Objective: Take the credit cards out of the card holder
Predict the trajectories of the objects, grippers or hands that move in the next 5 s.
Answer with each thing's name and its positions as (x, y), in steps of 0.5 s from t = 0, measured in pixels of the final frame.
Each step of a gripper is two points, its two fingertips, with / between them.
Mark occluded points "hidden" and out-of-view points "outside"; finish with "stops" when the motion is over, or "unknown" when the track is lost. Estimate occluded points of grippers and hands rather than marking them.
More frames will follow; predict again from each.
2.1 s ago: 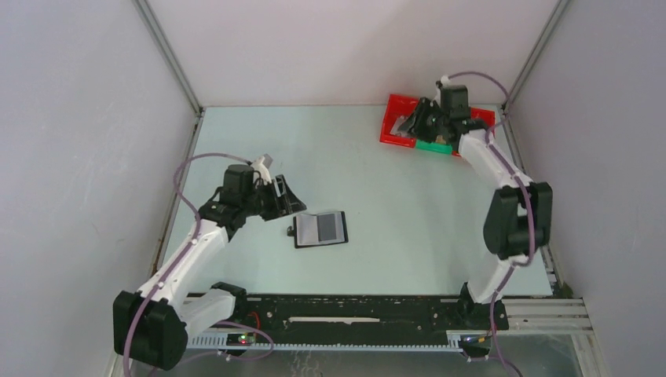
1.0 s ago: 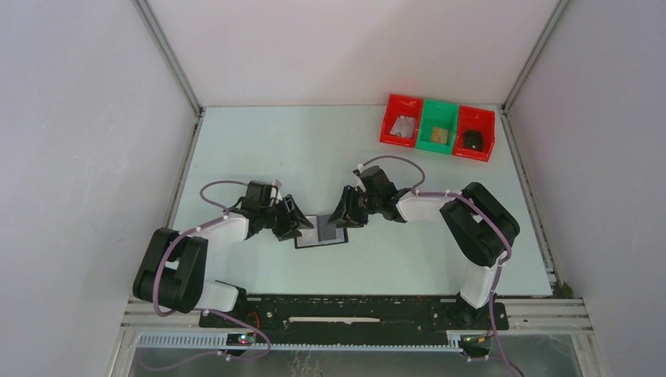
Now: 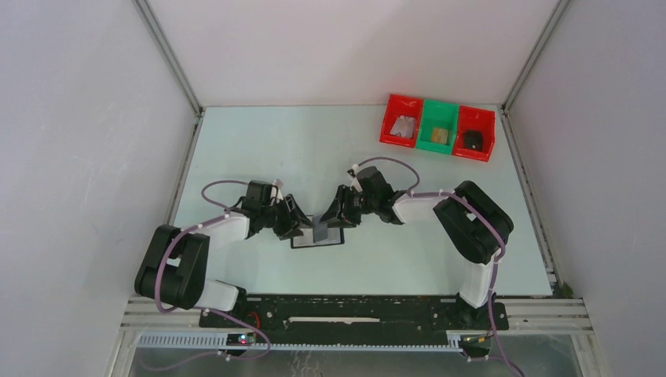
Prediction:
robot's left gripper: (303, 232)/(313, 225) (297, 229)/(307, 222) (277, 225)/(289, 216) (303, 220)/(311, 213) (311, 224)/(318, 217) (310, 227)/(318, 220) (311, 226)/(318, 220) (311, 228)/(318, 222) (309, 230)/(313, 226) (309, 230)/(313, 226) (312, 224)/(316, 220)
robot's right gripper: (320, 221)/(327, 225) (312, 221)/(319, 225) (301, 226)/(308, 230) (327, 220)/(333, 223) (330, 221)/(336, 223) (329, 219)/(335, 222) (328, 223)/(334, 225) (324, 223)/(330, 226) (326, 225)/(327, 226) (328, 225)/(328, 225) (332, 221)/(332, 221)

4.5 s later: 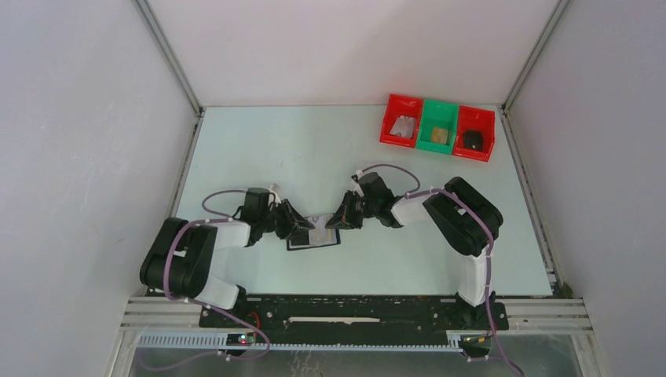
black card holder: (313, 232) (315, 230) (316, 228) (316, 228) (316, 228) (316, 228) (315, 230) (314, 230) (323, 227) (327, 226) (329, 227)
white credit card: (321, 229) (323, 227) (325, 226) (325, 226) (325, 226) (324, 226) (322, 227) (319, 228) (330, 226) (334, 225) (337, 226)
robot's left gripper: (309, 230)/(313, 226) (312, 224)/(316, 220) (307, 226)/(312, 221) (311, 226)/(315, 221) (312, 225)/(316, 220) (313, 225)/(315, 222) (312, 225)/(312, 225) (306, 227)/(306, 227) (314, 225)/(314, 225) (322, 223)/(322, 223) (317, 224)/(327, 218)
robot's right gripper: (328, 226)/(328, 226) (332, 221)/(332, 221) (333, 220)/(333, 220) (332, 220)/(332, 220) (331, 222)/(331, 222) (330, 222)/(330, 222) (330, 223)/(330, 223) (329, 224)/(329, 224) (338, 223)/(338, 223) (350, 223)/(350, 223) (340, 221)/(342, 222)

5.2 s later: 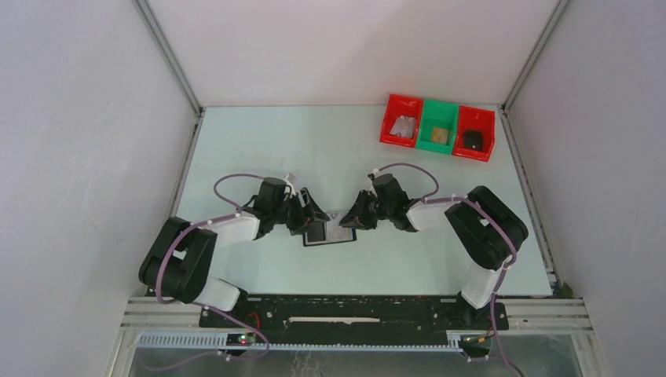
robot's left gripper: (315, 226)/(328, 218) (320, 224)/(330, 217) (324, 228)/(331, 223) (325, 228)/(331, 224) (325, 228)/(331, 224) (325, 228)/(331, 224) (324, 229)/(328, 226) (323, 228)/(323, 228) (316, 227)/(316, 227) (309, 226)/(309, 226) (309, 227)/(310, 226)

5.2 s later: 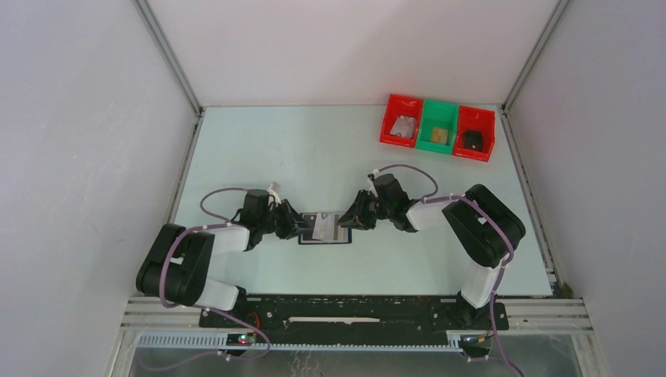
white credit card: (324, 226) (324, 226) (324, 226) (324, 226) (324, 226) (323, 226) (319, 222) (314, 218) (313, 212) (317, 203) (318, 201)
robot's left gripper: (309, 228)/(312, 225) (310, 227)/(316, 223) (313, 227)/(319, 221) (315, 228)/(321, 222) (316, 228)/(322, 223) (316, 228)/(322, 223) (319, 232)/(319, 232) (312, 228)/(312, 228) (310, 210)/(310, 210) (314, 208)/(314, 208) (314, 205)/(314, 205)
robot's right gripper: (339, 221)/(342, 223) (333, 222)/(335, 223) (335, 222)/(338, 224) (338, 221)/(340, 223) (337, 221)/(339, 223) (332, 222)/(334, 224) (331, 222)/(333, 224) (334, 218)/(339, 221) (336, 204)/(341, 210) (323, 203)/(325, 209) (323, 203)/(323, 204)

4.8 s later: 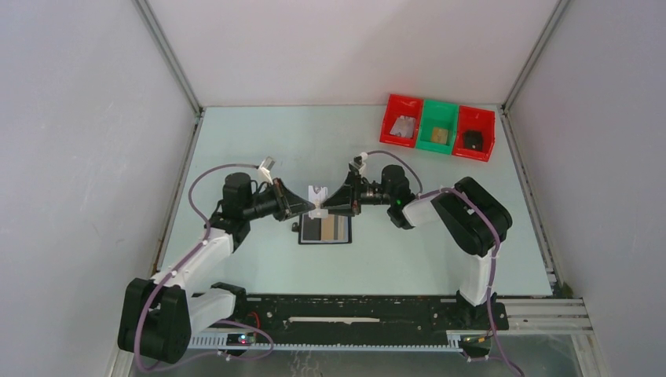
white credit card: (317, 202) (321, 198) (345, 177) (366, 158) (388, 140) (404, 127) stops
robot's left gripper: (314, 206)/(314, 206) (311, 211)/(316, 208) (305, 221)/(312, 217) (307, 219)/(314, 215) (308, 217)/(315, 214) (308, 219)/(315, 216) (310, 220)/(318, 217) (319, 220)/(326, 216) (312, 225)/(319, 221) (307, 227)/(314, 223) (308, 228)/(314, 224)
robot's right gripper: (322, 204)/(324, 208) (327, 198)/(327, 198) (392, 137)/(392, 137) (408, 119)/(408, 119) (407, 128)/(407, 128) (407, 126)/(410, 128) (417, 109)/(425, 114) (363, 197)/(370, 201) (336, 215)/(343, 218) (335, 220)/(341, 223) (336, 221)/(342, 224)

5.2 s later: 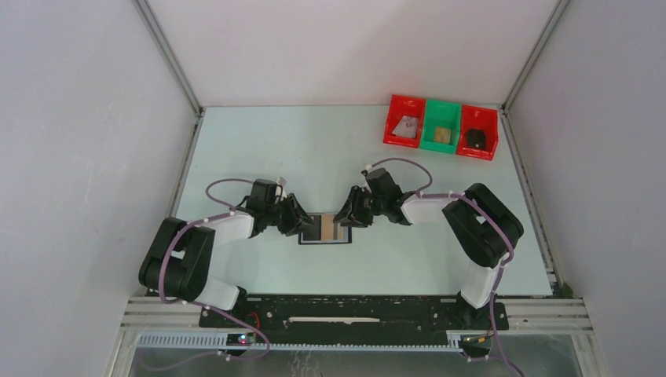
robot's left gripper: (309, 228)/(315, 223) (310, 226)/(316, 222) (304, 226)/(310, 222) (285, 210)/(292, 204) (294, 221)/(301, 216) (291, 228)/(297, 223) (298, 224)/(303, 220) stops
robot's right gripper: (335, 221)/(342, 224) (329, 221)/(335, 224) (322, 224)/(328, 227) (310, 218)/(316, 221) (325, 228)/(331, 232) (325, 226)/(332, 230) (318, 220)/(324, 225) (327, 215)/(334, 219) (333, 216)/(342, 221) (334, 216)/(343, 222) (328, 215)/(337, 220)

